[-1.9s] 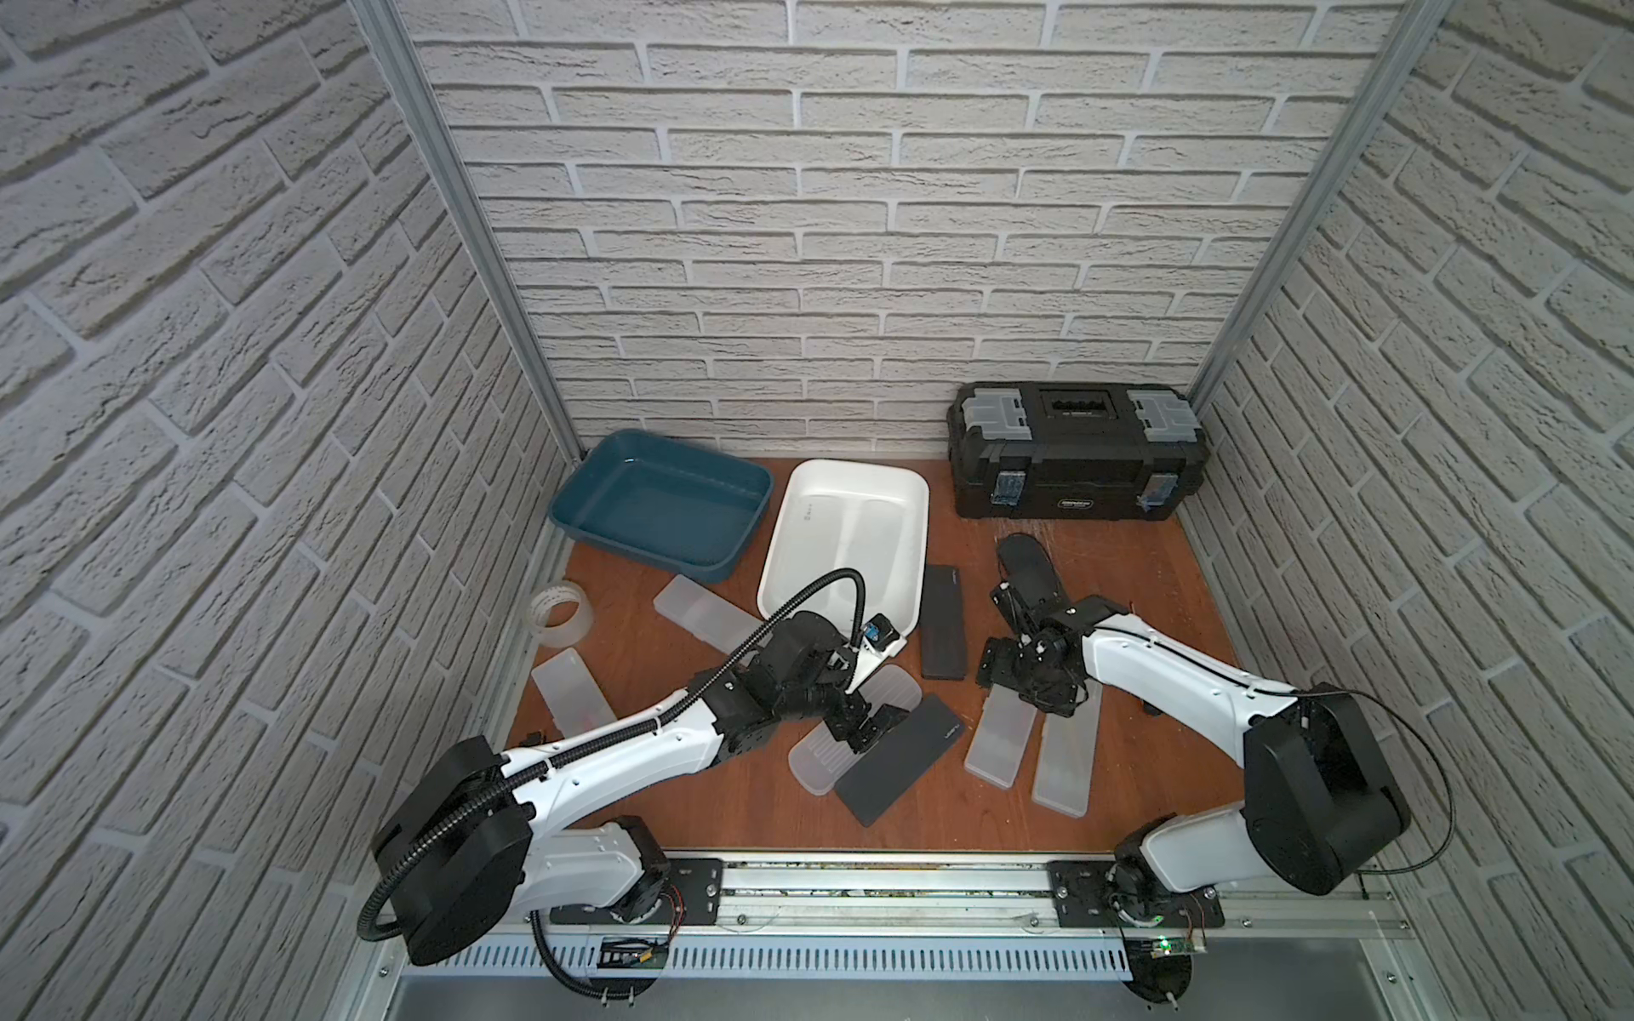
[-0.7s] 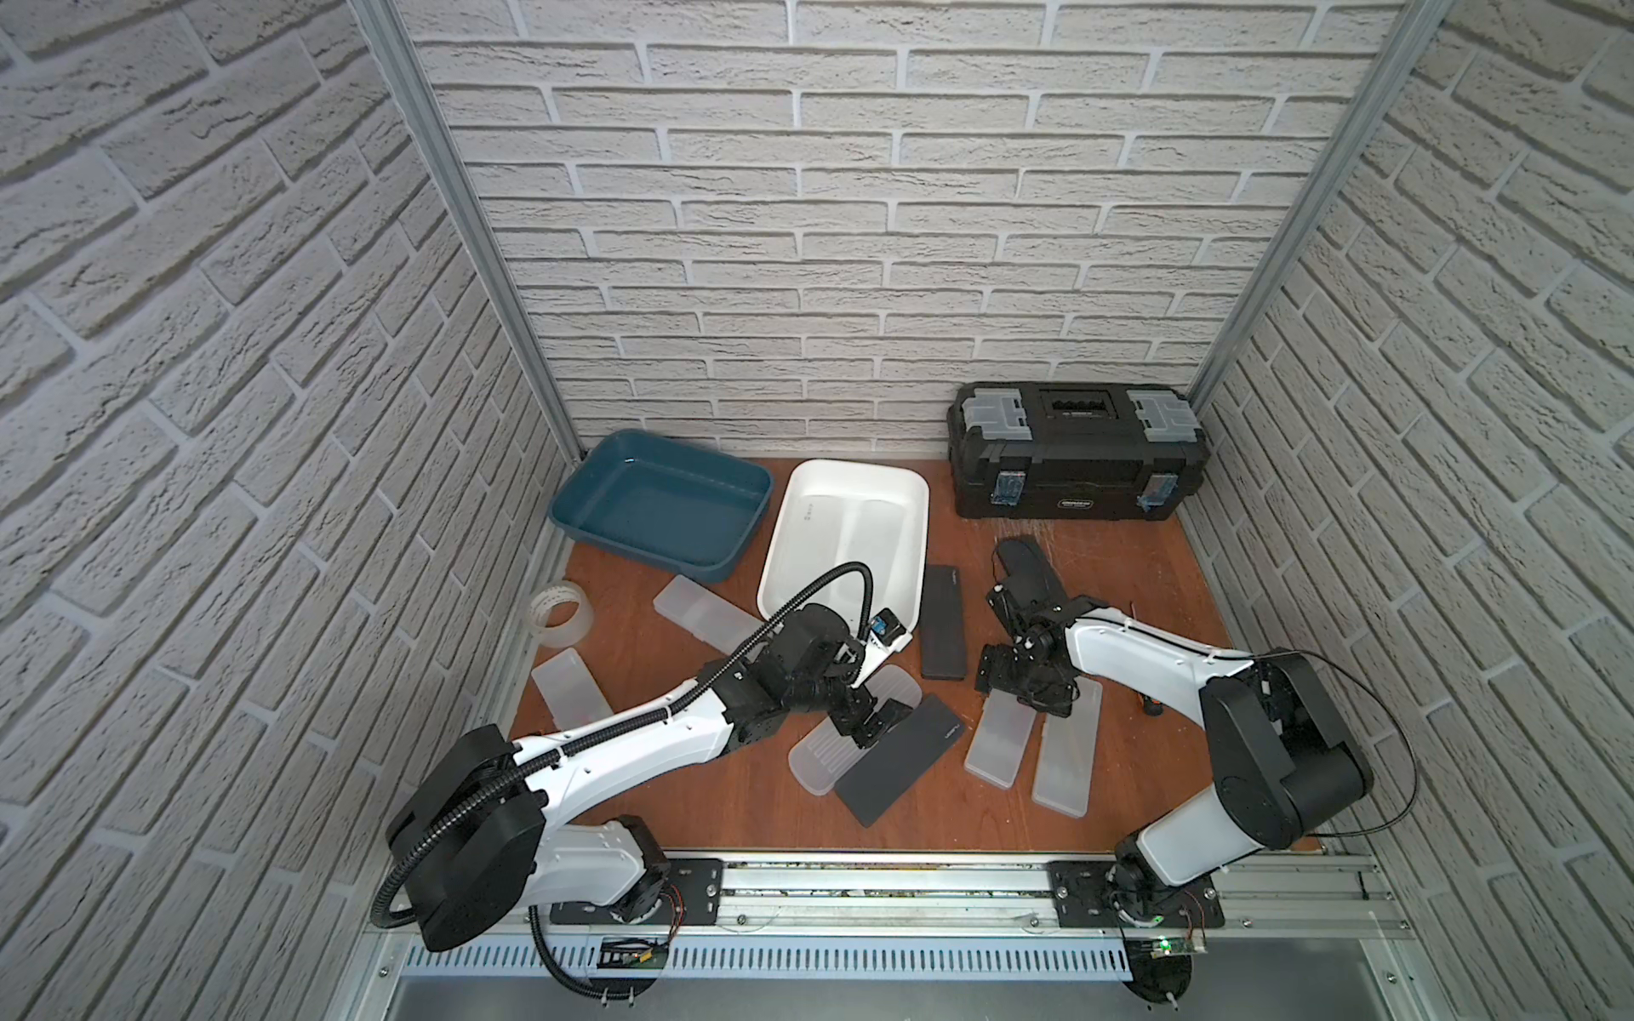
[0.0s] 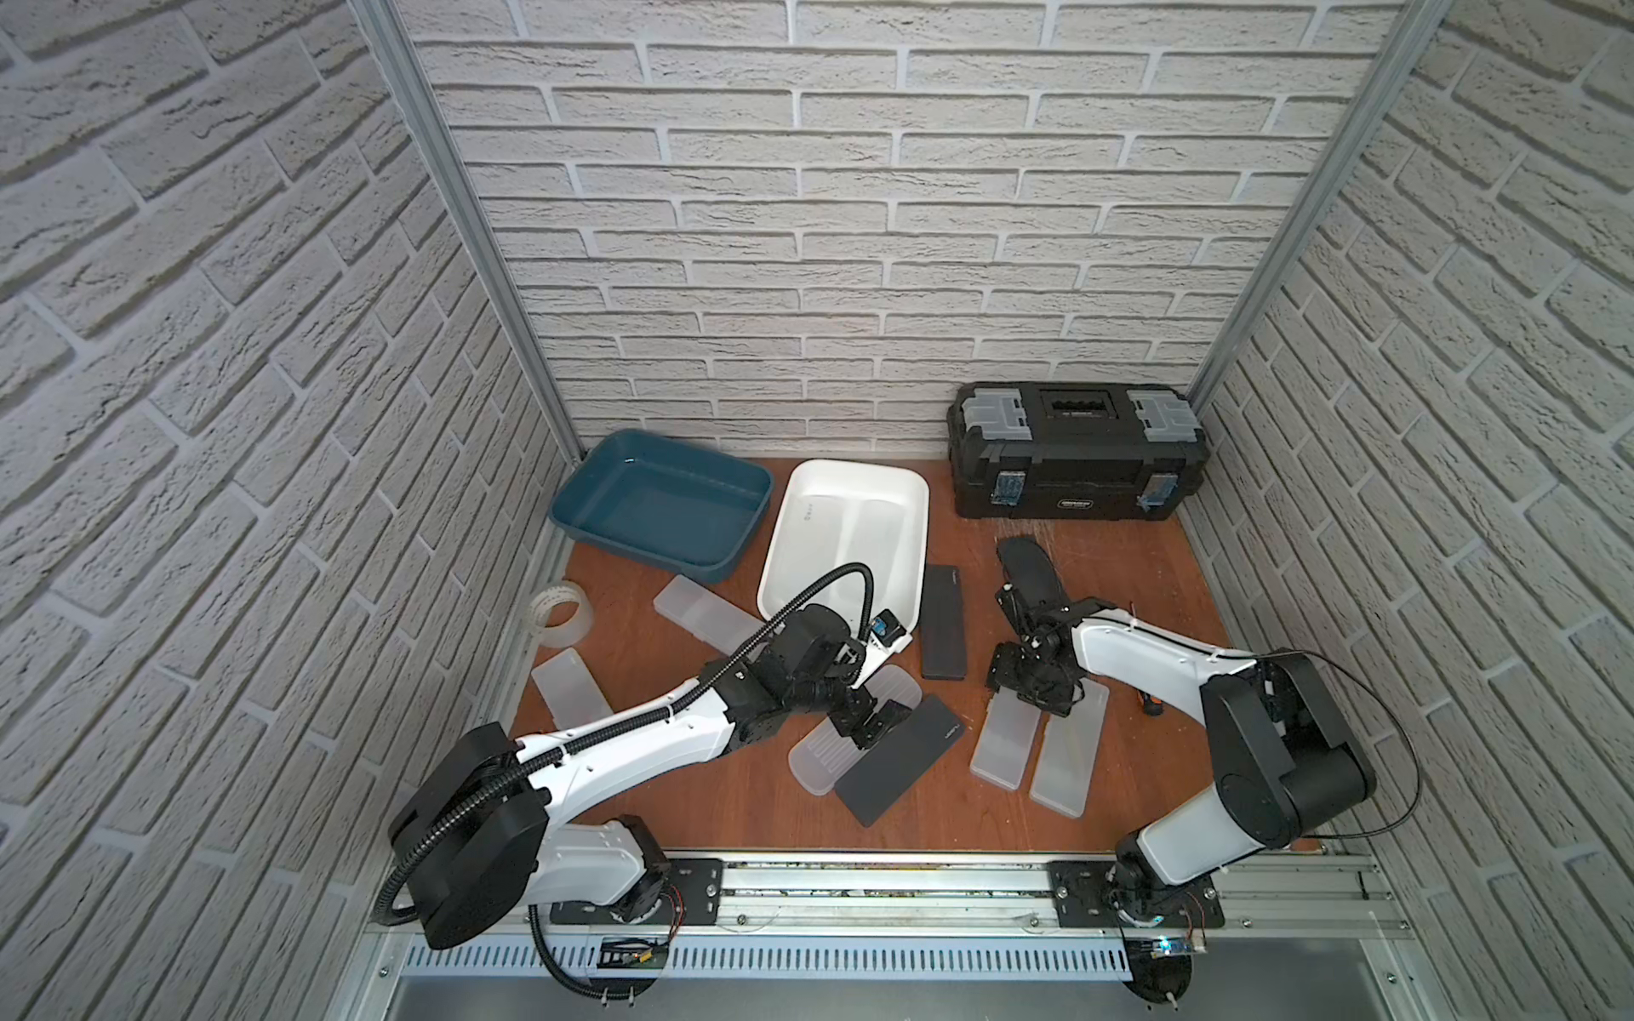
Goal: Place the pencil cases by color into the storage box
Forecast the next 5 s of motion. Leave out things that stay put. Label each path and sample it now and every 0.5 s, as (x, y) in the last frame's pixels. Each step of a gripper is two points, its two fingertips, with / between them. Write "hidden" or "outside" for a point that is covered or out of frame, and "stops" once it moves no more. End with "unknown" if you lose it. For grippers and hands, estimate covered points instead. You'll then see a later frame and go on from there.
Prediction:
translucent white pencil case: (1009, 727) (1014, 707) (995, 643) (969, 587) (910, 562) (875, 553) stops
robot's left gripper: (872, 660)/(909, 714) (871, 656)/(909, 710) (867, 647)/(908, 699) (816, 616)/(869, 653) (779, 617)/(838, 642) (768, 618)/(828, 639) (766, 620)/(826, 639) (764, 619)/(824, 637) (763, 619)/(824, 637) (756, 612)/(818, 629) (745, 570)/(811, 582)
robot's right gripper: (996, 687)/(1041, 704) (998, 660)/(1043, 676) (1000, 589)/(1049, 600) (945, 540)/(991, 547) (886, 515)/(928, 525) (851, 512)/(889, 523) (849, 506)/(886, 517) (854, 511)/(890, 522) (858, 510)/(895, 522) (855, 505)/(898, 517) (930, 485)/(983, 494)

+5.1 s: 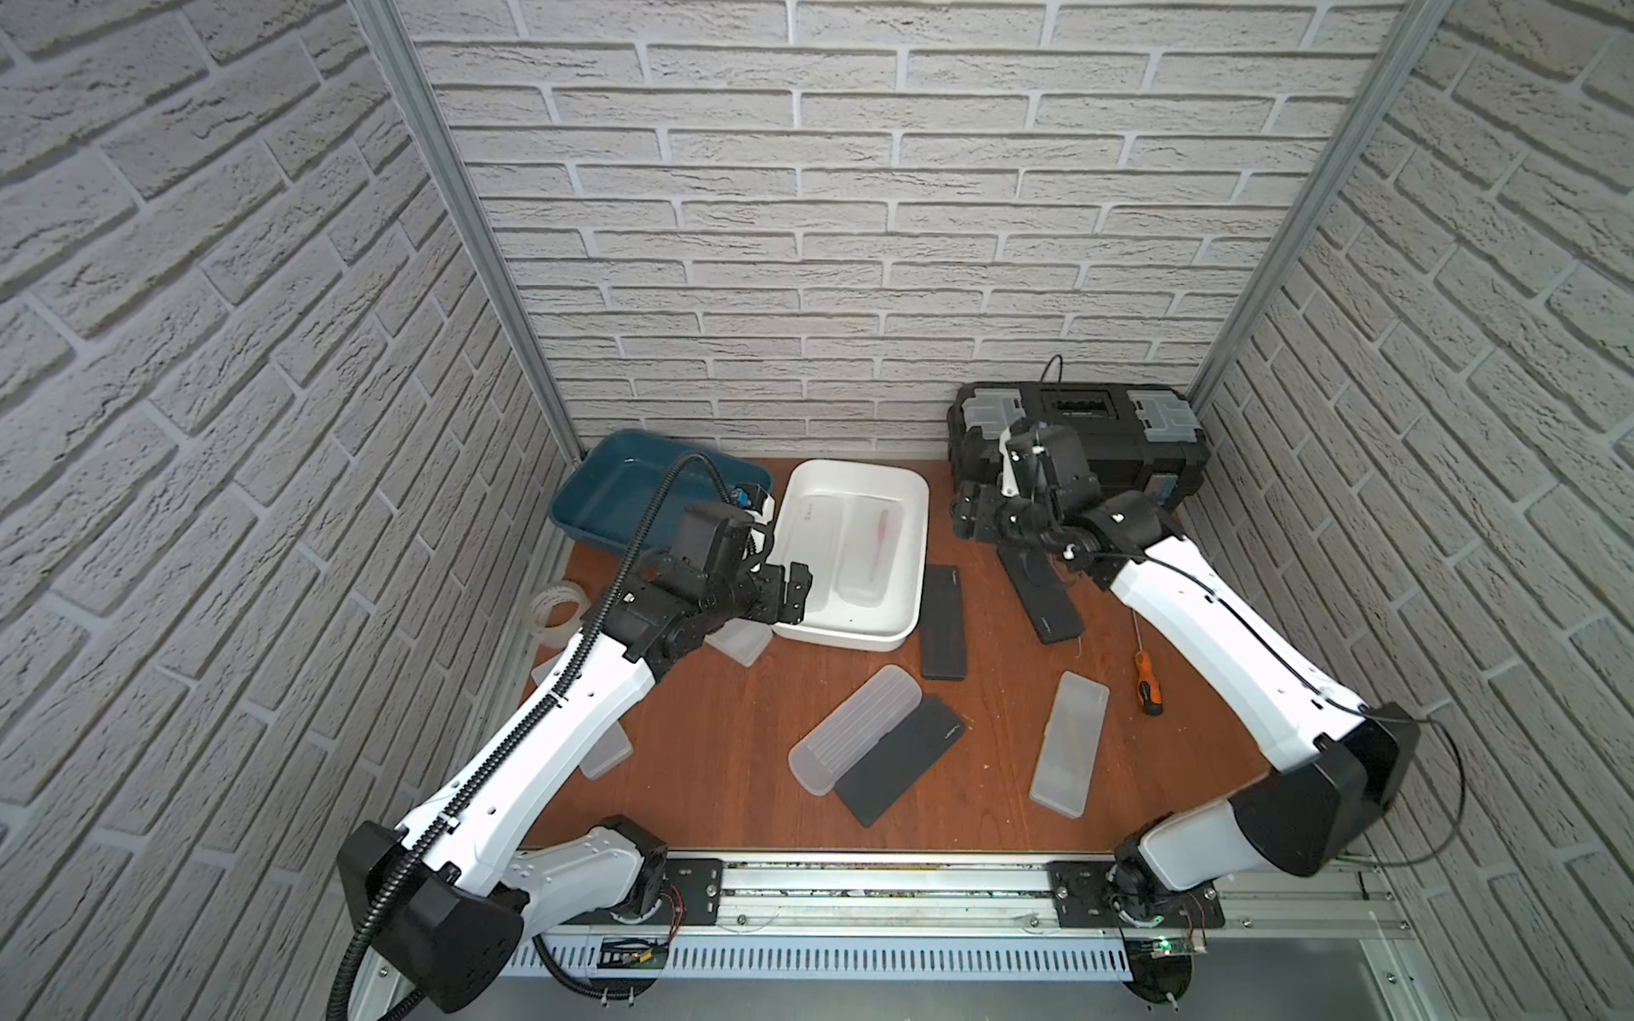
translucent white pencil case: (582, 712) (582, 712) (582, 712) (582, 712) (582, 712) (582, 712) (583, 713) (586, 714) (595, 711) (604, 707) (628, 699)
robot's left gripper: (741, 568)/(807, 579) (644, 604)/(712, 585) (566, 687)/(628, 644) (552, 705)/(610, 661) (547, 708)/(599, 663) (542, 699)/(598, 656) (543, 704)/(598, 662) (546, 710)/(600, 668) (557, 705)/(604, 670) (581, 684)/(628, 656) (617, 662)/(666, 641)
robot's right gripper: (954, 509)/(1008, 517) (992, 613)/(1048, 614) (906, 651)/(953, 629) (864, 677)/(900, 636) (859, 681)/(893, 638) (858, 691)/(891, 643) (857, 699)/(891, 650) (857, 704)/(890, 655) (863, 713)/(897, 665) stops

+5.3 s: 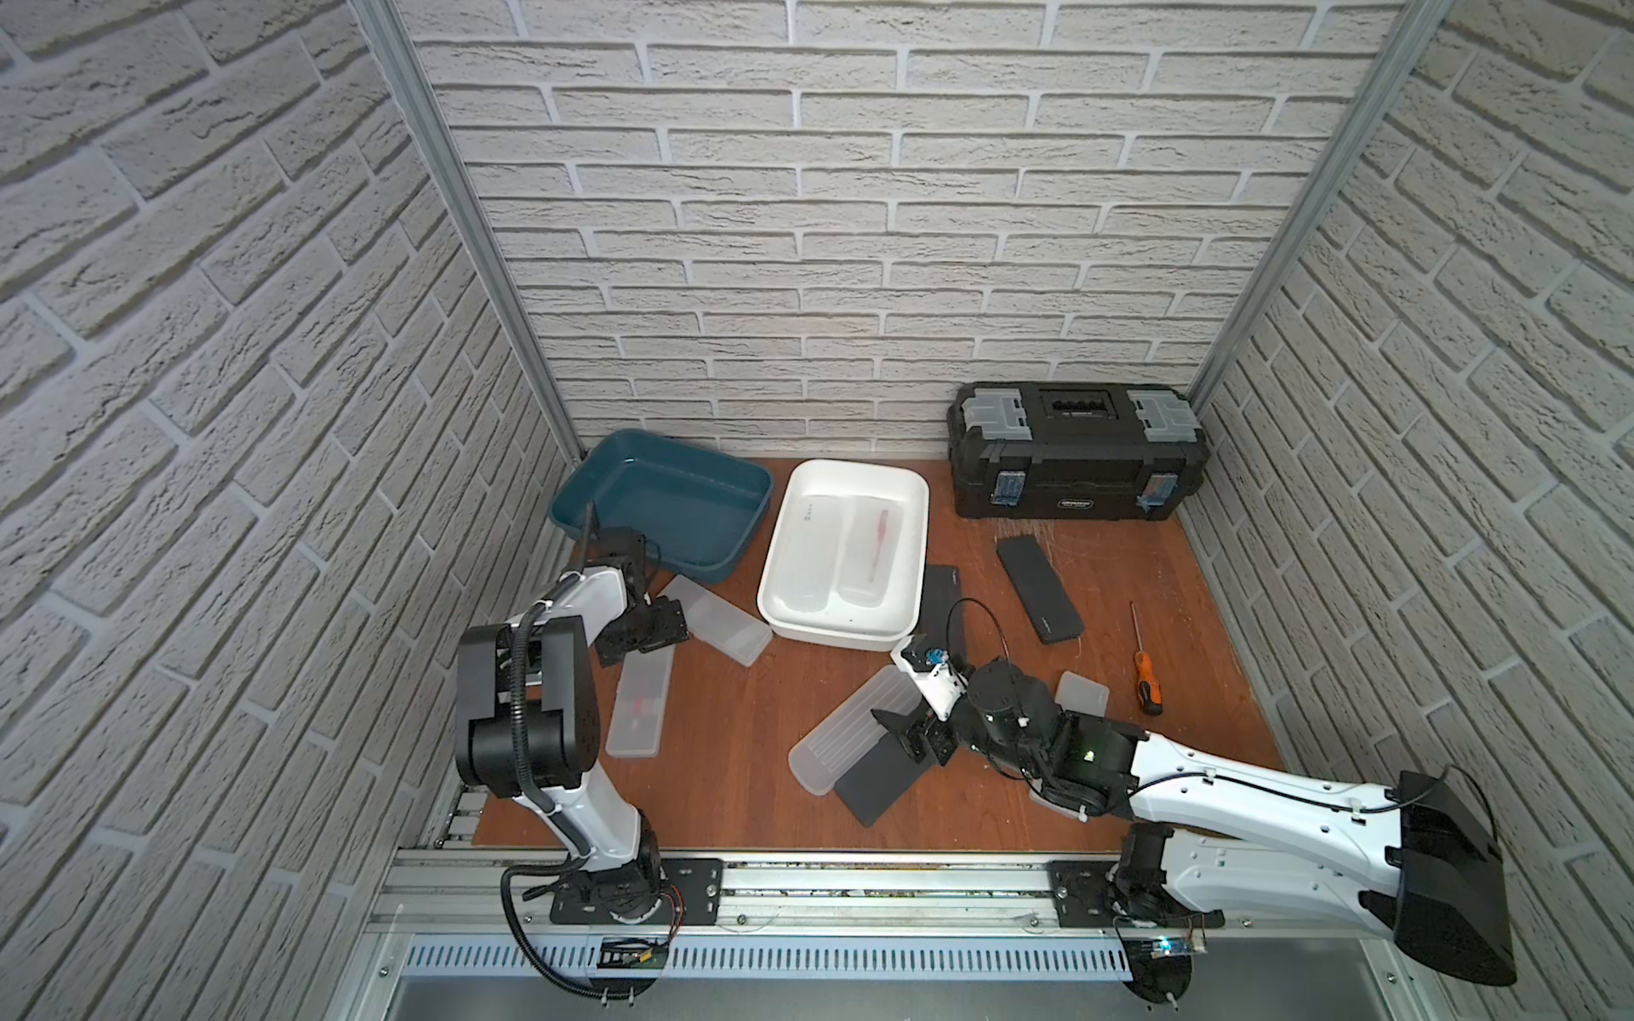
translucent white pencil case: (643, 694) (643, 694) (643, 694) (643, 694) (643, 694) (643, 694) (643, 693) (641, 655) stops
robot's left gripper: (625, 656)/(677, 639) (628, 655)/(680, 648) (632, 653)/(684, 649) (617, 628)/(678, 623) (623, 657)/(687, 656) (628, 664)/(688, 663) (629, 674)/(674, 672) (624, 642)/(666, 633) (610, 638)/(669, 619) (610, 679)/(670, 657) (620, 671)/(673, 653)

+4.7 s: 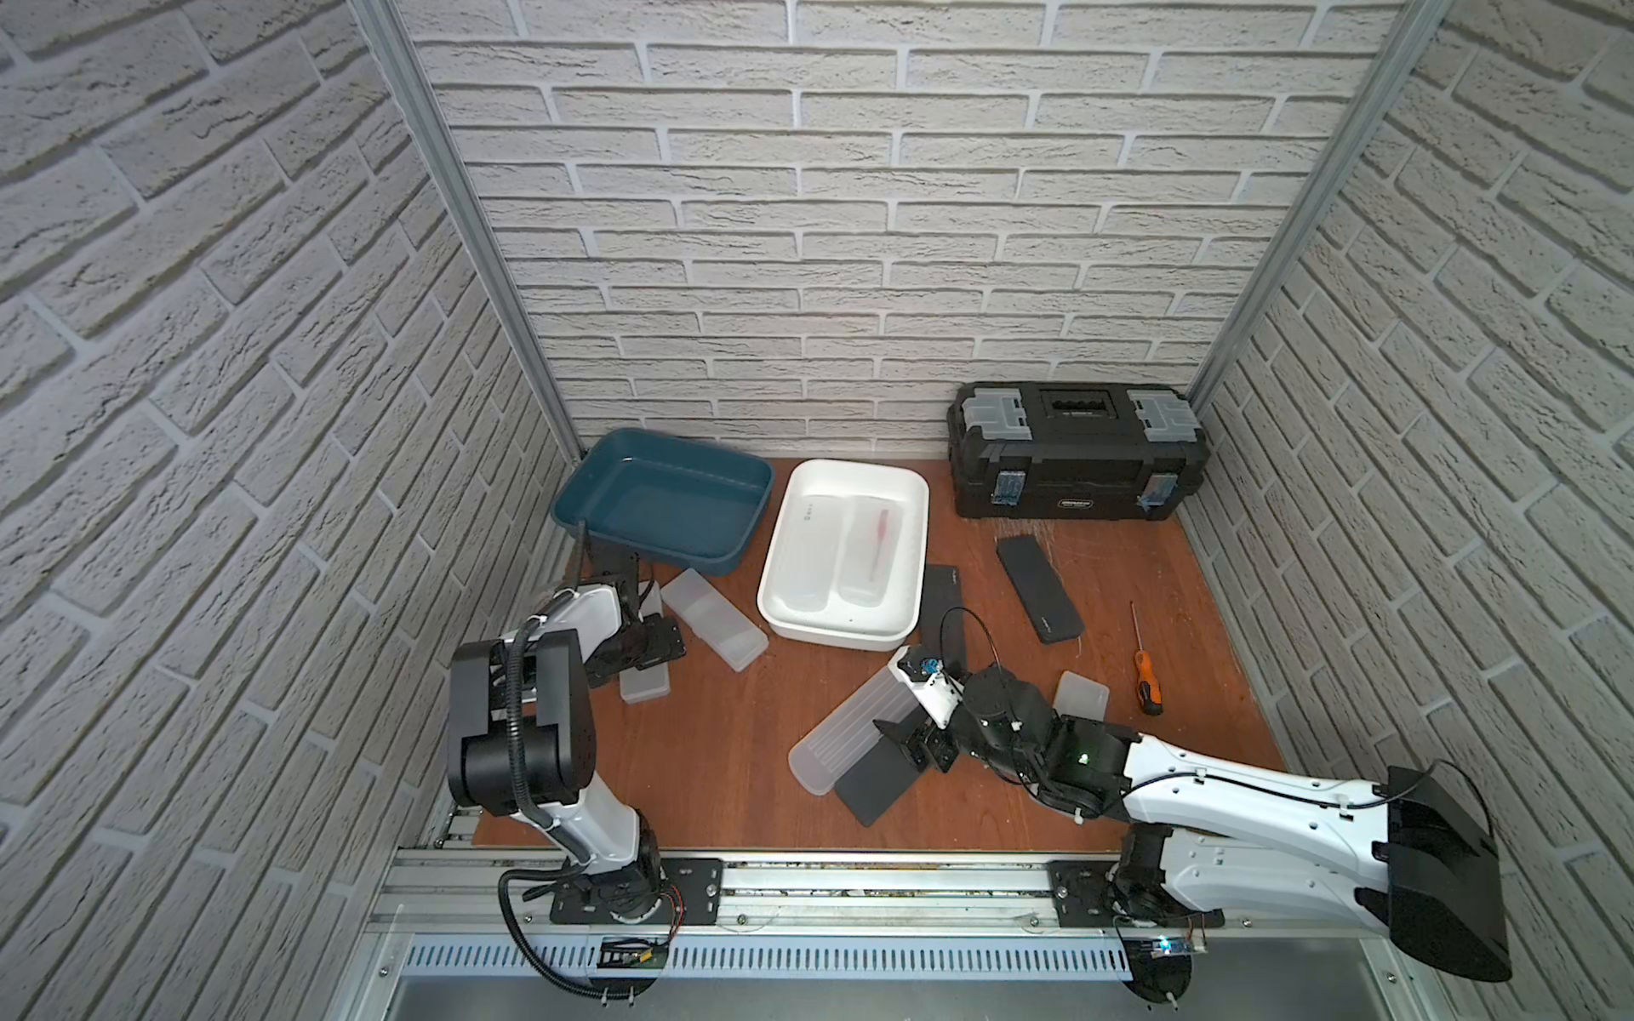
translucent white pencil case: (643, 643) (649, 643) (649, 643) (667, 592) (722, 570) (784, 559) (807, 558) stops
robot's left gripper: (615, 676)/(673, 655) (630, 663)/(673, 650) (632, 665)/(676, 652) (637, 623)/(685, 613) (750, 547)/(792, 551) (804, 541)/(842, 549) (801, 550)/(839, 558) (791, 551)/(829, 559) (788, 535)/(841, 546) (781, 495)/(839, 502) (813, 586)/(868, 609)
robot's right gripper: (875, 725)/(909, 676) (876, 723)/(910, 675) (876, 723)/(910, 675) (876, 724)/(909, 675) (903, 703)/(942, 657) (927, 706)/(969, 661) (924, 708)/(965, 664) (910, 707)/(952, 664) (896, 690)/(945, 653) (953, 596)/(1011, 591) (1040, 617)/(1096, 640)

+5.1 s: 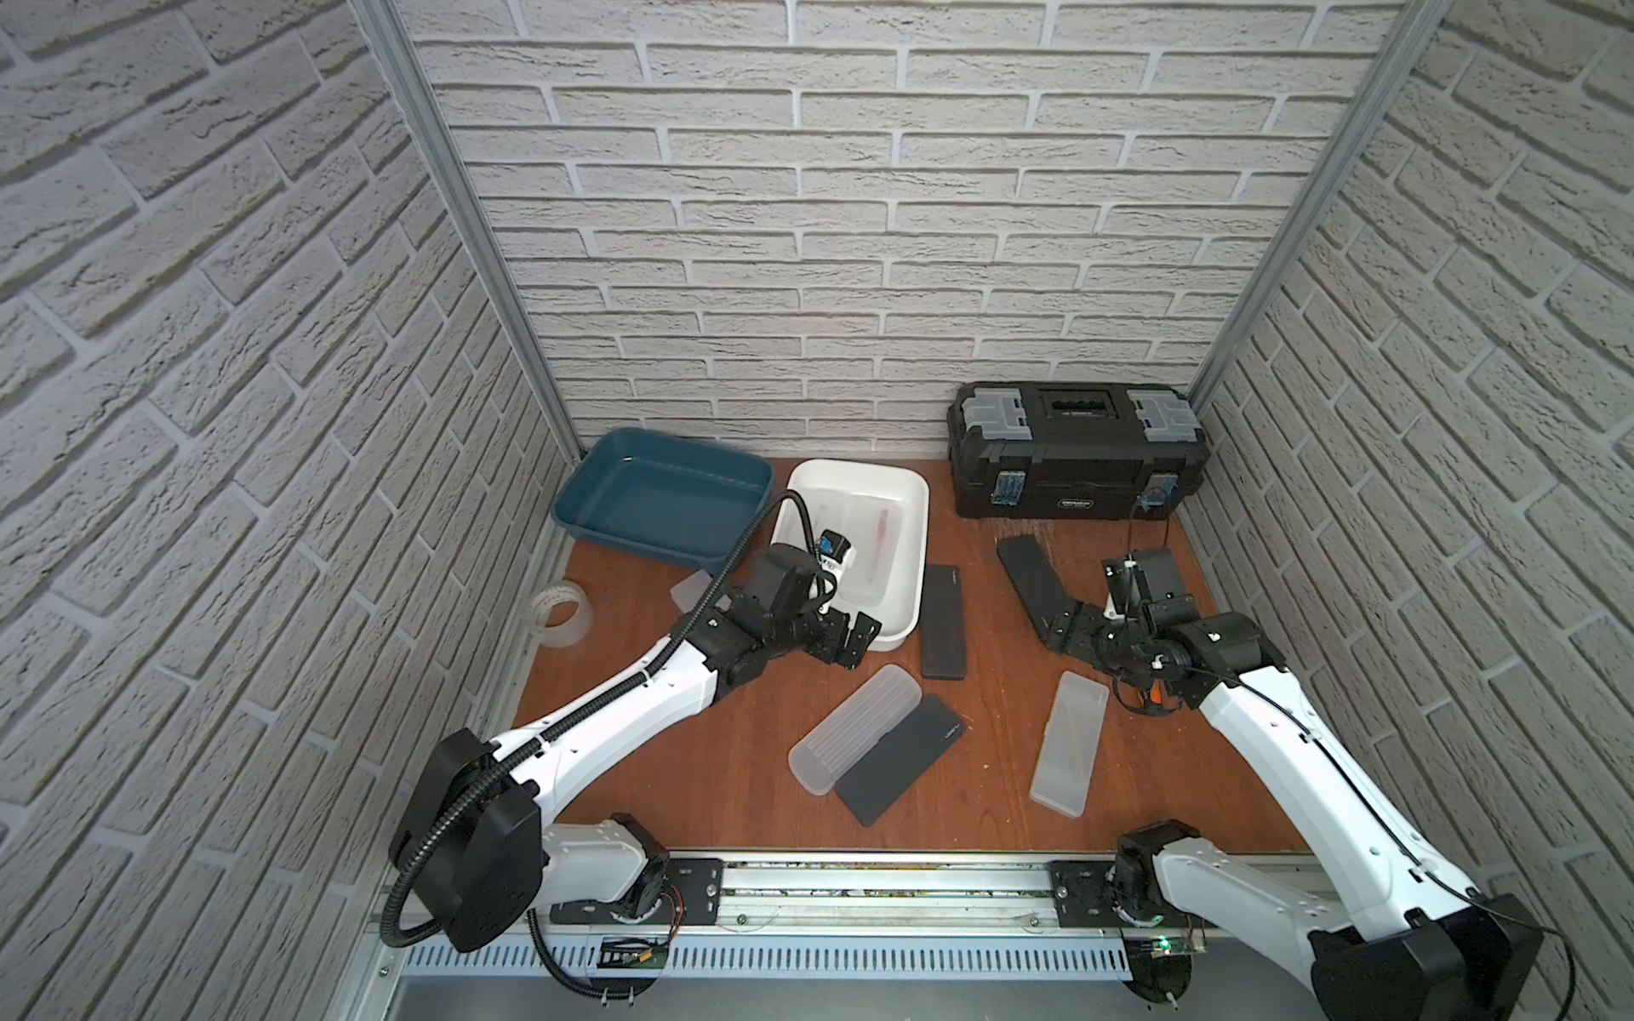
translucent white pencil case: (1070, 743) (1070, 743) (1070, 743) (1070, 743) (1070, 743) (1061, 731) (1028, 696) (995, 659) (1006, 651) stops
robot's left gripper: (824, 600)/(878, 628) (872, 665)/(911, 717) (877, 673)/(912, 732) (881, 677)/(915, 735) (882, 679)/(915, 737) (883, 680)/(916, 738) (880, 674)/(916, 728) stops
robot's right gripper: (1051, 629)/(1107, 654) (1066, 699)/(1122, 730) (1059, 729)/(1116, 761) (1045, 709)/(1103, 736) (1050, 703)/(1106, 731) (1052, 706)/(1097, 727) (997, 657)/(1043, 661) (968, 633)/(1009, 628) (970, 612)/(1021, 608) (988, 649)/(1044, 644) (990, 680)/(1046, 676)

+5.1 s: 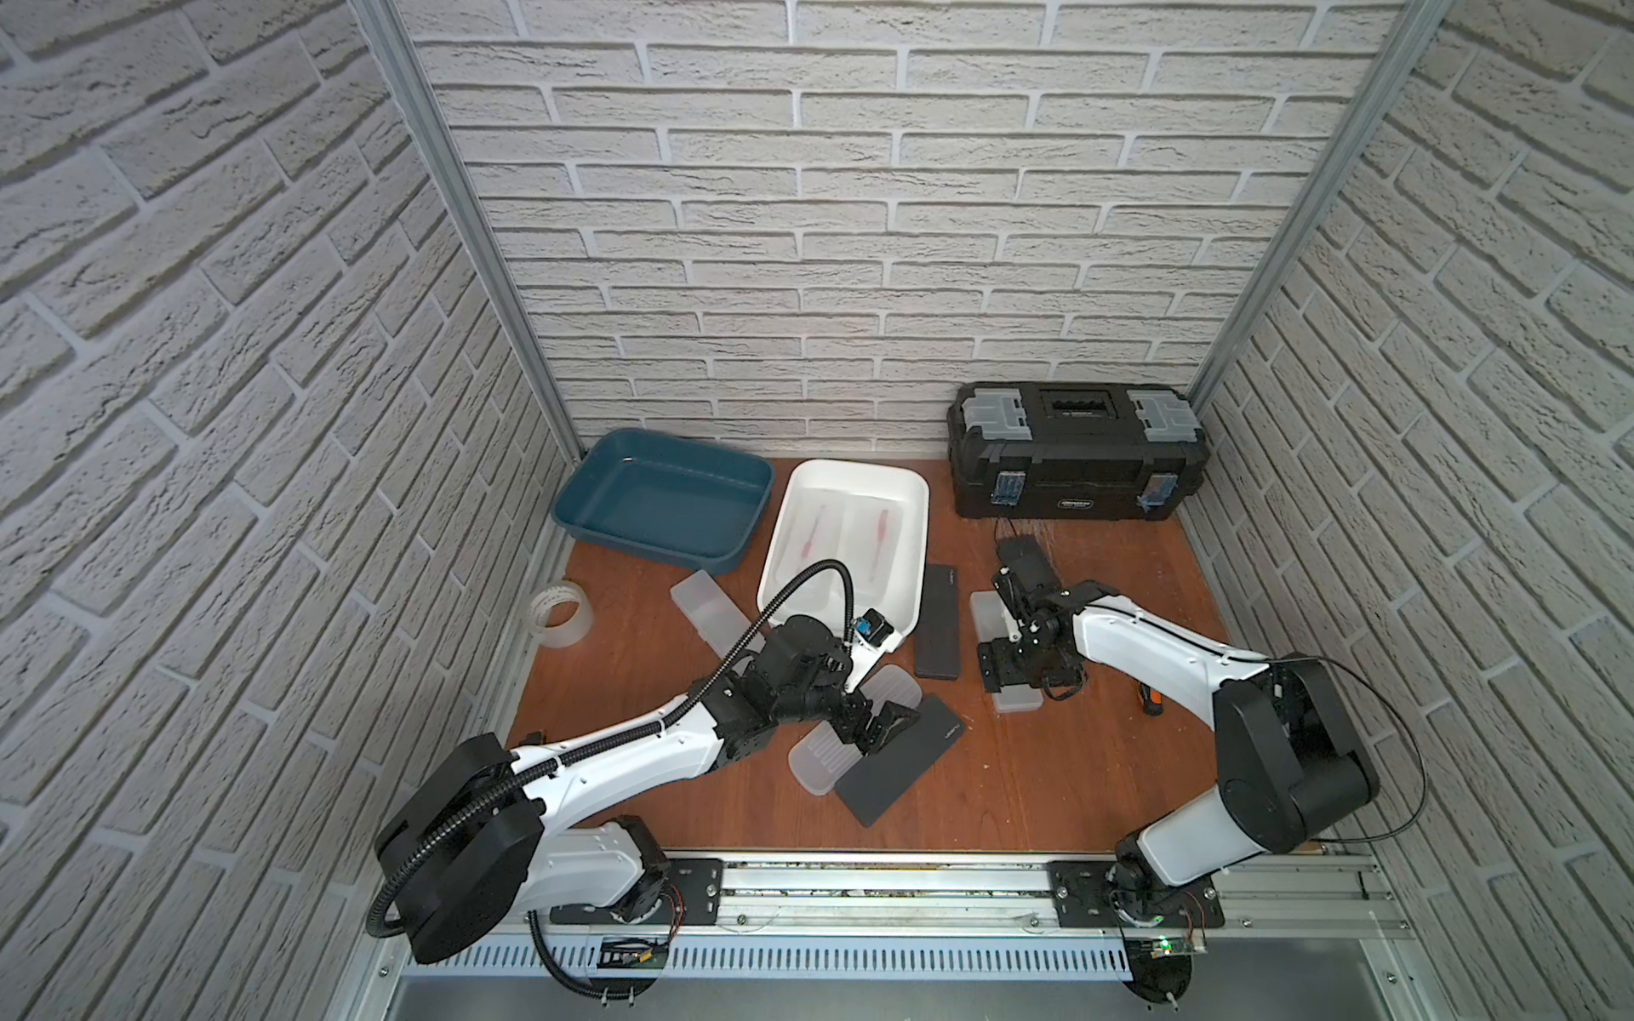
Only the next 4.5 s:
translucent white pencil case: (1006, 651) (1006, 651) (1003, 651) (1020, 626) (997, 557) (926, 541) (875, 542) (867, 543) stops
robot's left gripper: (879, 668)/(917, 717) (880, 667)/(917, 716) (880, 666)/(917, 716) (876, 663)/(915, 714) (853, 630)/(902, 679) (769, 615)/(830, 643) (761, 622)/(823, 648) stops
robot's right gripper: (987, 682)/(1042, 678) (979, 681)/(1032, 676) (978, 677)/(1026, 673) (1002, 666)/(1047, 663) (985, 588)/(1034, 587) (896, 558)/(940, 557) (854, 560)/(895, 562) (842, 559)/(882, 562) (844, 553)/(884, 556) (844, 546)/(886, 549)

